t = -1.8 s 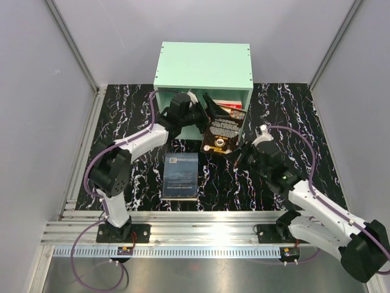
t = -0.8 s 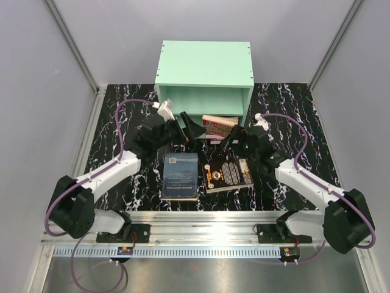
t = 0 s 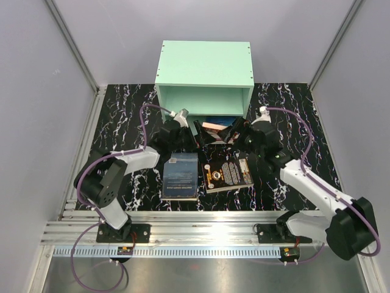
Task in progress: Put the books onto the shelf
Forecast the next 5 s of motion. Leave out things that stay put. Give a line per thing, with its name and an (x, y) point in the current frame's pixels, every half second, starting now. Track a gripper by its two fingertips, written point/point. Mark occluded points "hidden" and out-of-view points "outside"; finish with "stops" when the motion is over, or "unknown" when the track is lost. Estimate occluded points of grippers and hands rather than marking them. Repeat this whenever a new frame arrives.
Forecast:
red book: (219, 131) (219, 132) (220, 141) (221, 147) (222, 153) (224, 146) (227, 137) (227, 126) (227, 112) (227, 105) (226, 101)
robot's left gripper: (202, 144)/(215, 139) (205, 147)/(218, 143) (206, 163)/(219, 159) (205, 167)/(218, 162) (206, 168)/(219, 163) (205, 169)/(217, 164) (197, 168)/(210, 165) (191, 169)/(204, 166) (194, 158)/(210, 156) (204, 135)/(223, 132) (200, 128)/(220, 124)
robot's right gripper: (220, 133)/(234, 140) (220, 131)/(233, 139) (219, 142)/(229, 151) (220, 149)/(226, 160) (225, 151)/(229, 163) (224, 158)/(225, 159) (235, 155)/(235, 156) (233, 133)/(234, 134) (235, 115)/(236, 116) (234, 110)/(236, 113) (233, 104)/(241, 116)

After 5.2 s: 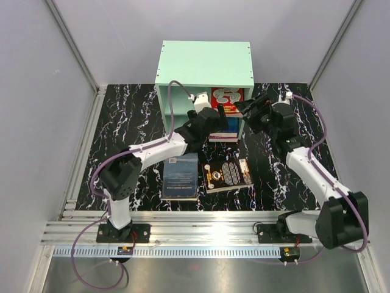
black book: (227, 175) (227, 175) (228, 175) (229, 175) (226, 176) (232, 180) (236, 183) (243, 186) (246, 181) (240, 188) (242, 162)
robot's left gripper: (206, 123)/(225, 118) (208, 125)/(228, 121) (204, 165)/(221, 166) (220, 155)/(236, 161) (218, 164)/(233, 168) (218, 170)/(233, 173) (222, 174)/(238, 178) (229, 187)/(242, 190) (231, 192)/(237, 189) (230, 198)/(230, 197) (231, 181)/(233, 181)
robot's right gripper: (236, 104)/(244, 117) (239, 127)/(248, 138) (245, 171)/(256, 185) (242, 178)/(252, 193) (230, 176)/(239, 191) (242, 186)/(242, 186) (248, 188)/(248, 188) (252, 180)/(252, 180) (254, 176)/(254, 176) (252, 185)/(252, 185) (258, 167)/(270, 179)

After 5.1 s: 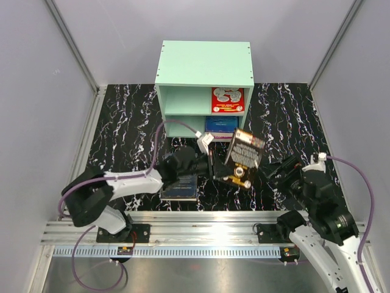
black book: (243, 159) (228, 122) (223, 112) (225, 103) (224, 101) (220, 97) (220, 95) (221, 96) (221, 98) (222, 94) (227, 83)
mint green shelf: (204, 89) (204, 89) (204, 87) (204, 85) (203, 82) (203, 78) (204, 75) (205, 74) (205, 74) (205, 74) (208, 73)
bright blue book: (222, 120) (222, 120) (221, 120) (221, 119) (218, 117) (216, 114) (216, 112) (217, 111) (218, 110) (218, 110) (222, 107)
pink book: (224, 128) (224, 128) (223, 127) (221, 125) (219, 124) (217, 121) (217, 119) (218, 118) (219, 117) (219, 116) (223, 113)
robot's left gripper: (232, 172)/(233, 172) (213, 133)/(216, 133) (216, 124)/(218, 124) (217, 115)/(226, 110) (211, 107)/(224, 97) (209, 102)/(222, 92) (207, 104)/(221, 97) (207, 105)/(221, 99) (208, 105)/(223, 98) (207, 105)/(222, 99) (200, 105)/(215, 98)
robot's right gripper: (261, 166)/(273, 178) (266, 172)/(279, 183) (262, 174)/(275, 185) (258, 174)/(271, 185) (254, 171)/(260, 176) (227, 134)/(227, 134) (214, 116)/(214, 116) (213, 113)/(213, 113) (211, 125)/(211, 125) (210, 115)/(210, 115) (217, 102)/(217, 102)

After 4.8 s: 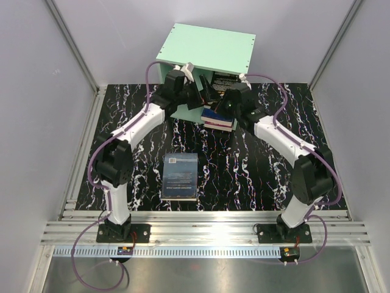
black book: (223, 89) (233, 75) (234, 71) stops
gray-blue book: (180, 176) (180, 176) (180, 176) (180, 176) (182, 176) (187, 172) (202, 162) (220, 152) (217, 146) (208, 155) (218, 149)
bright blue book: (219, 110) (227, 102) stops
pink book: (219, 116) (229, 109) stops
robot's left gripper: (205, 103)/(219, 97) (190, 117)/(205, 110) (177, 133)/(193, 127) (155, 171)/(172, 164) (161, 179)/(177, 172) (172, 171)/(186, 166) (172, 177)/(187, 172) (183, 169)/(192, 163) (195, 174)/(205, 168) (192, 162)/(200, 157) (198, 151)/(199, 150)
robot's right gripper: (213, 108)/(213, 108) (226, 93)/(226, 93) (229, 81)/(239, 88) (226, 130)/(240, 137) (203, 169)/(216, 177) (187, 168)/(191, 172) (199, 173)/(201, 174) (219, 151)/(221, 153) (215, 144)/(217, 146) (209, 153)/(210, 155) (210, 144)/(210, 152)

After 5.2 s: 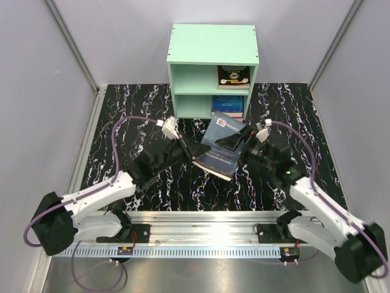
black book: (234, 70) (234, 70) (234, 70) (234, 70) (234, 69) (234, 68) (235, 65) (237, 65) (241, 66) (246, 67) (250, 69)
red book: (233, 73) (233, 73) (233, 73) (233, 73) (233, 73) (235, 72) (237, 69) (240, 68) (243, 69) (247, 70) (252, 72)
gray-blue book: (222, 145) (225, 126) (229, 115) (234, 104) (219, 93) (211, 83) (216, 71) (217, 69) (218, 75) (228, 81) (238, 86)
mint green shelf: (213, 71) (213, 71) (213, 71) (213, 71) (213, 71) (214, 71) (217, 69) (220, 69) (224, 70) (228, 71) (233, 71)
bright blue book: (227, 102) (227, 102) (227, 102) hidden (227, 102) (228, 101) (230, 99) (233, 98) (236, 100) (240, 100) (244, 100)
pink book: (229, 109) (229, 109) hidden hidden (229, 109) (230, 108) (232, 106) (234, 106) (238, 107) (242, 107) (246, 108)
robot's left gripper: (208, 146)/(209, 146) (217, 119)/(218, 118) (219, 114)/(220, 113) (220, 99)/(221, 98) (210, 97)/(210, 96) (195, 79)/(195, 78) (207, 70)/(207, 68) (210, 73)/(213, 58) (207, 85)/(208, 84) (212, 81)/(213, 80) (224, 100)/(226, 99)
robot's right gripper: (216, 142)/(222, 153) (248, 153)/(260, 157) (246, 164)/(260, 168) (245, 167)/(260, 172) (244, 170)/(258, 175) (241, 173)/(256, 179) (241, 174)/(255, 179) (243, 177)/(257, 182) (242, 179)/(255, 185) (243, 181)/(256, 186) (244, 183)/(257, 189)

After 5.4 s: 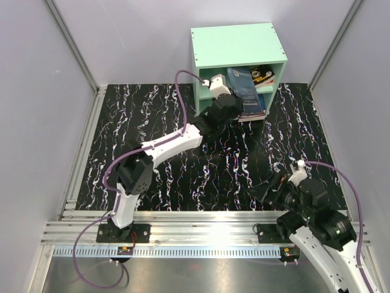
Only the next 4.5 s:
gray-blue book: (246, 91) (247, 89) (254, 84) (251, 87) (256, 86) (266, 87) (271, 109) (270, 125) stops
robot's left gripper: (239, 100)/(241, 100) (238, 98)/(239, 97) (245, 89)/(245, 88) (241, 95)/(241, 94) (247, 90)/(246, 89) (252, 94)/(251, 93) (259, 121)/(258, 120) (255, 129)/(254, 127) (259, 137)/(258, 135) (259, 137)/(258, 136)
robot's right gripper: (248, 190)/(260, 195) (252, 195)/(266, 200) (252, 195)/(265, 200) (250, 196)/(263, 202) (249, 197)/(262, 203) (247, 196)/(260, 202) (242, 184)/(256, 190) (243, 150)/(257, 155) (262, 133)/(276, 141) (272, 135)/(276, 138)

